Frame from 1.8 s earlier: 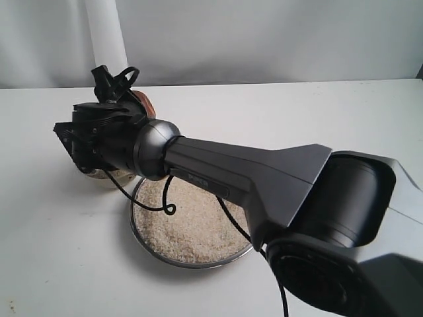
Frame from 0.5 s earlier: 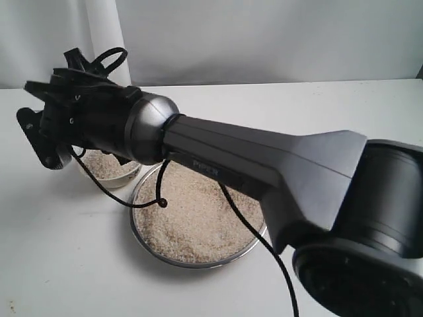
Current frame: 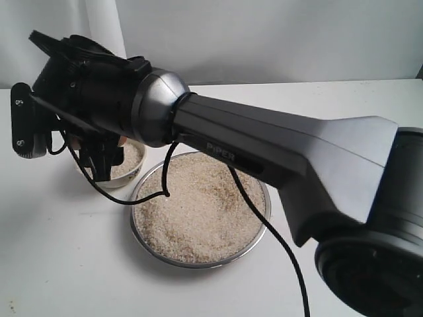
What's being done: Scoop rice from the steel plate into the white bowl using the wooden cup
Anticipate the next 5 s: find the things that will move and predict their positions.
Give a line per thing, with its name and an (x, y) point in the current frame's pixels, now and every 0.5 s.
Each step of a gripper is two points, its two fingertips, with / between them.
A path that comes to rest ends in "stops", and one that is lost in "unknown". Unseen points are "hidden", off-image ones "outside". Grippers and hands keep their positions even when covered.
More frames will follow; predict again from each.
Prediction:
wooden cup: (99, 134) (126, 144) (160, 157) (194, 169) (228, 182) (218, 189) (208, 195) (196, 196) (185, 194) (180, 192) (180, 188)
robot's right gripper: (103, 151)/(101, 104) (137, 170)/(138, 121) (202, 178)/(200, 134) (255, 156)/(242, 115) (251, 176)/(234, 139) (240, 187)/(223, 151) (222, 199)/(208, 161) (204, 204)/(194, 165) (190, 213)/(187, 172) (190, 215)/(195, 174) (177, 208)/(195, 171)

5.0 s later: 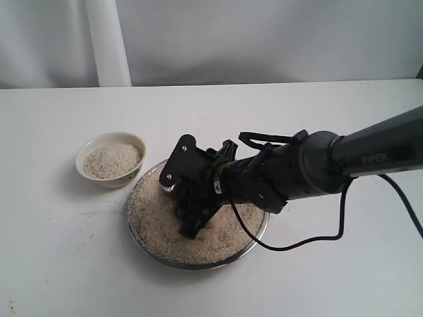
wooden cup: (180, 188) (155, 131) (136, 100) (126, 108) (128, 110) (131, 112) (136, 113) (141, 113) (132, 103) (120, 94) hidden
robot's right gripper: (177, 208)/(195, 171) (162, 164)/(186, 126) (122, 103)/(147, 66) (123, 121)/(137, 82) (135, 137)/(132, 97) (137, 130)/(126, 90) (143, 127)/(125, 89) (152, 126)/(127, 92) (139, 126)/(109, 94) (128, 115)/(104, 75) (109, 139)/(100, 88)

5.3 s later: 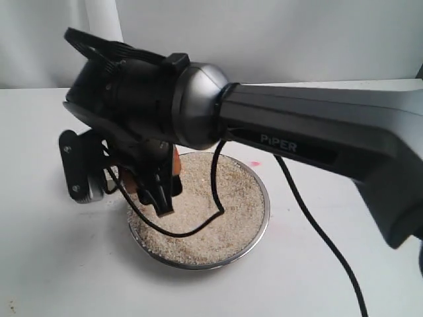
wooden cup: (151, 170) (198, 176) (233, 189) (246, 204) (240, 201) (224, 199) (216, 209) (202, 213) (192, 213) (178, 212) (167, 209)
steel plate of rice: (199, 211) (199, 211) (199, 211) (199, 211) (199, 211) (199, 211) (198, 212) (195, 214) (190, 214) (182, 214) (177, 213)
robot's right gripper: (162, 189)/(149, 143) (230, 196)/(214, 153) (260, 211)/(238, 170) (269, 224)/(246, 185) (272, 217)/(248, 179) (238, 212)/(216, 174) (236, 230)/(216, 192) (215, 238)/(199, 197) (199, 245)/(193, 202) (177, 246)/(181, 203) (165, 241)/(172, 199)

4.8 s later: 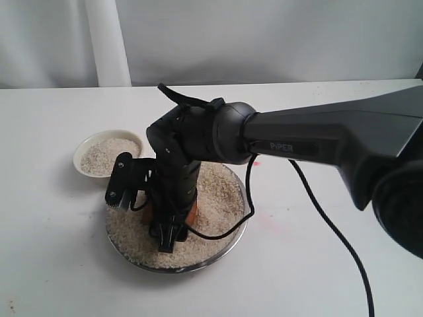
wooden cup: (171, 211) (162, 207) (190, 206) (184, 183) (163, 143) (137, 98) (129, 97) (129, 111) (124, 107) (119, 103) (124, 96)
robot's right gripper: (166, 242)/(172, 199) (158, 234)/(172, 194) (184, 223)/(203, 184) (176, 200)/(199, 164) (148, 145)/(174, 108) (124, 104)/(146, 66) (130, 119)/(143, 81) (130, 136)/(132, 96) (129, 127)/(122, 85) (129, 120)/(112, 81) (134, 112)/(110, 76)

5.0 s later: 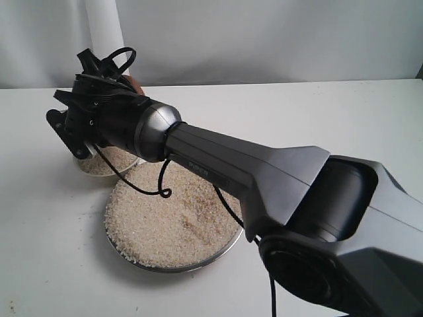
wooden cup: (124, 96) (125, 99) (127, 101) (124, 121) (143, 148) (169, 162) (176, 176) (175, 188) (172, 193) (172, 195) (165, 197)
robot's right gripper: (134, 112)/(110, 76) (140, 108)/(113, 73) (142, 118)/(116, 83) (132, 119)/(120, 72) (166, 172)/(152, 130) (197, 168)/(170, 137) (204, 178)/(175, 152) (195, 188)/(166, 161) (192, 198)/(164, 170) (188, 209)/(162, 179) (176, 221)/(156, 186)

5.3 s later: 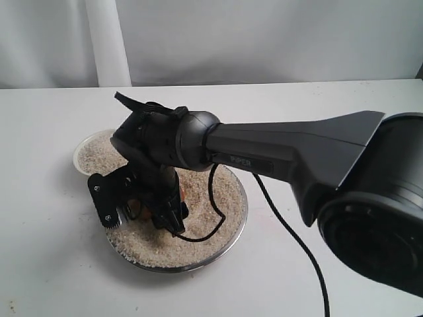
wooden cup: (157, 199) (154, 199) (152, 199) (153, 198) (158, 196) (181, 188) (168, 169) (138, 126) (120, 87) (103, 105) (91, 111)
robot's right gripper: (168, 225)/(152, 188) (158, 230)/(154, 191) (155, 228)/(157, 190) (153, 229)/(155, 191) (162, 222)/(168, 182) (182, 213)/(194, 174) (156, 185)/(180, 150) (114, 154)/(139, 116) (105, 100)/(130, 64) (101, 118)/(124, 83) (71, 134)/(96, 97)

